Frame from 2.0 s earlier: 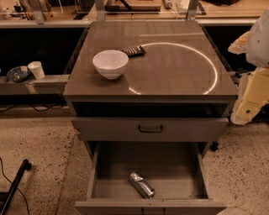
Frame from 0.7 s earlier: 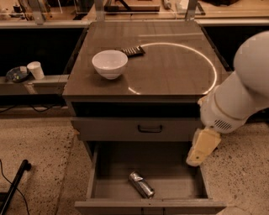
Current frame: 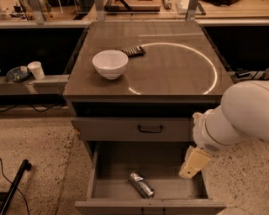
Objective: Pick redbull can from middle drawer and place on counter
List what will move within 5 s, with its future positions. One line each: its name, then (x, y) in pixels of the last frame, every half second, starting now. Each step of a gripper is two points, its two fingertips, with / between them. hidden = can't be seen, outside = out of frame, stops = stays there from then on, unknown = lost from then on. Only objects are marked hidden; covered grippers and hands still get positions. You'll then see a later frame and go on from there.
robot gripper with yellow fingers: (183, 176)/(195, 115) (173, 181)/(182, 122) (154, 194)/(165, 138) (143, 193)/(158, 140) (140, 188)/(154, 139) (138, 193)/(150, 148) (136, 198)/(147, 158) (134, 198)/(145, 159) (132, 198)/(145, 159) (130, 197)/(146, 161) (130, 195)/(145, 163)

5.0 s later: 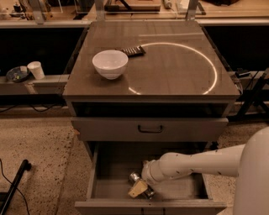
silver redbull can: (142, 185) (142, 185) (142, 185) (141, 186) (138, 186) (139, 186) (143, 179) (151, 171) (159, 166) (161, 163) (170, 150)
robot gripper with yellow fingers: (130, 195)/(145, 163) (131, 194)/(143, 164) (131, 191)/(140, 169) (130, 187)/(135, 174) (128, 189)/(131, 176) (129, 188)/(132, 175) (132, 183)/(136, 168) (141, 174)/(143, 160) (150, 172)/(151, 155) (153, 169)/(153, 151) (162, 157)/(162, 137)

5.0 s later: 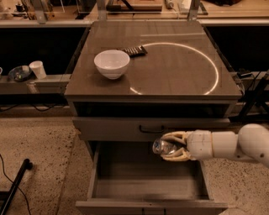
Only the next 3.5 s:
silver redbull can: (170, 150) (179, 123) (180, 90) (186, 71) (182, 66) (180, 67) (177, 67) (177, 66)
robot gripper with yellow fingers: (162, 157)/(162, 137) (168, 131)/(167, 110) (166, 100)/(163, 76) (171, 78)/(170, 59) (167, 70)/(169, 55) (165, 69)/(169, 55) (163, 68)/(169, 55) (163, 67)/(169, 54)

